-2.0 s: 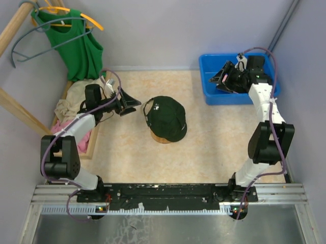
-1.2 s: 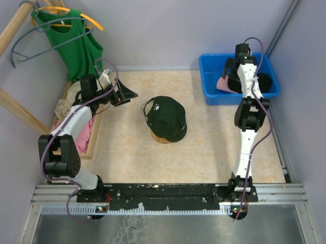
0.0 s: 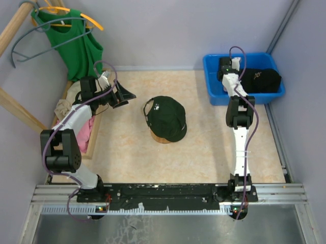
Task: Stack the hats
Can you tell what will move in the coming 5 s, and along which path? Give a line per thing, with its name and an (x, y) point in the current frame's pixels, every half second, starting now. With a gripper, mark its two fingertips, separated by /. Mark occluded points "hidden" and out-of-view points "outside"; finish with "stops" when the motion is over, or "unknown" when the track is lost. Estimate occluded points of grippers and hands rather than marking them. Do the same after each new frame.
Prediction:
black cap with gold logo: (259, 81) (266, 73) (235, 83) (234, 83) (234, 83) (234, 83) (232, 84) (232, 82) (231, 69) (193, 84) (176, 89)
robot's left gripper: (128, 102)/(135, 96) (128, 101)/(135, 95) (128, 91)/(133, 86) (129, 93)/(133, 89) (130, 95)/(134, 90) (130, 91)/(134, 86) (130, 91)/(134, 86) (129, 86)/(133, 82) (130, 72)/(133, 71) (147, 62)/(146, 66) (156, 69)/(156, 72)
robot's right gripper: (238, 87)/(239, 87) (244, 67)/(244, 67) (241, 45)/(242, 45) (230, 71)/(245, 77) (238, 67)/(250, 78) (234, 69)/(245, 80) (230, 78)/(241, 86) (235, 80)/(235, 80) (239, 55)/(239, 56) (189, 62)/(189, 63) (178, 78)/(178, 78)

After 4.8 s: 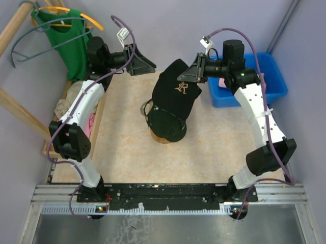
black cap with gold logo: (176, 90) (176, 87) (178, 80) (171, 56) (166, 38) (167, 34) (170, 32) (172, 31) (175, 36) (170, 43) (166, 53)
robot's left gripper: (156, 66)/(155, 69) (166, 76)/(164, 78) (172, 85)/(172, 85) (168, 61)/(168, 61) (158, 43)/(158, 43) (162, 46)/(162, 46) (163, 47)/(163, 47) (158, 55)/(155, 57) (143, 48)/(136, 47) (154, 43)/(140, 40) (147, 35)/(144, 34)
robot's right gripper: (177, 79)/(178, 79) (177, 74)/(177, 74) (175, 71)/(179, 72) (200, 63)/(205, 67) (196, 68)/(195, 73) (187, 61)/(185, 65) (182, 56)/(181, 58) (188, 51)/(188, 51) (193, 56)/(193, 57) (188, 63)/(187, 63) (184, 72)/(184, 72)

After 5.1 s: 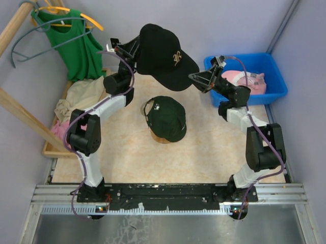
black cap with gold logo: (166, 57) (170, 63) (174, 64) (175, 64) (175, 63) (175, 63) (175, 64) (175, 65) (172, 73) (164, 85) (161, 100)
robot's left gripper: (142, 34)/(142, 34) (135, 44)/(134, 44) (125, 62)/(121, 61) (133, 91)/(128, 87) (135, 102)/(138, 99) (141, 109)/(146, 107) (141, 108)/(147, 106) (145, 108)/(150, 106) (149, 116)/(149, 116) (145, 122)/(145, 122) (142, 120)/(143, 119)
robot's right gripper: (188, 75)/(188, 76) (199, 75)/(199, 76) (200, 75)/(199, 75) (200, 75)/(200, 76) (200, 76)/(200, 76) (200, 76)/(200, 76) (200, 77)/(200, 77) (200, 77)/(200, 77) (198, 83)/(198, 84) (187, 92)/(187, 92) (184, 105)/(184, 105)

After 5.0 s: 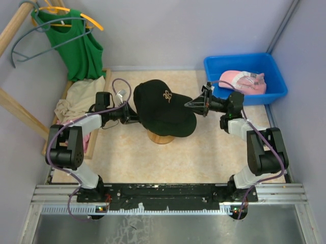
black cap with gold logo: (161, 101) (161, 108) (164, 116) (168, 117) stops
robot's left gripper: (142, 120)/(143, 119) (143, 119)/(144, 119) (144, 119)/(144, 118) (144, 121)/(144, 121) (140, 120)/(141, 119) (137, 111)/(138, 109) (141, 118)/(142, 116) (147, 118)/(147, 115) (150, 120)/(150, 120) (147, 123)/(147, 123) (146, 121)/(146, 121)
robot's right gripper: (184, 106)/(184, 106) (183, 114)/(183, 114) (189, 120)/(189, 120) (193, 123)/(193, 123) stops

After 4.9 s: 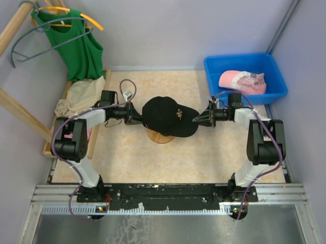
pink cap: (242, 83) (242, 83) (242, 83) (242, 83) (242, 83) (242, 83) (242, 83) (241, 82) (236, 78) (235, 73) (239, 55)
robot's left gripper: (146, 122)/(146, 122) (144, 118)/(144, 118) (141, 114)/(143, 111) (140, 109)/(142, 106) (137, 107)/(140, 104) (133, 106)/(136, 102) (132, 105)/(135, 101) (131, 101)/(135, 97) (130, 97)/(134, 93) (127, 85)/(131, 81) (144, 59)/(151, 60)
robot's right gripper: (193, 122)/(193, 122) (195, 121)/(197, 125) (197, 120)/(200, 125) (201, 103)/(205, 107) (209, 68)/(222, 77) (233, 74)/(248, 83) (246, 86)/(260, 94) (240, 89)/(253, 97) (239, 83)/(245, 88) (238, 88)/(238, 88) (246, 54)/(246, 54)

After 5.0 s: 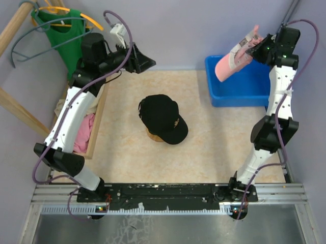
pink cap: (239, 53) (218, 63) (220, 61) (210, 69) (215, 69) (187, 60) (167, 37) (170, 44) (168, 44) (168, 46) (167, 51)
robot's left gripper: (147, 59)/(155, 62) (189, 70)/(198, 79) (210, 79)/(221, 93) (213, 82)/(224, 97) (214, 87)/(214, 87) (188, 72)/(188, 72) (173, 42)/(173, 42) (169, 42)/(169, 42) (166, 40)/(166, 40) (168, 44)/(168, 44) (165, 50)/(165, 50)
robot's right gripper: (246, 52)/(246, 52) (226, 59)/(226, 59) (227, 60)/(228, 60) (215, 65)/(216, 66) (213, 70)/(214, 70) (223, 55)/(228, 63) (210, 64)/(208, 73) (191, 62)/(189, 69) (184, 61)/(183, 66) (178, 61)/(177, 63) (176, 63)/(176, 64)

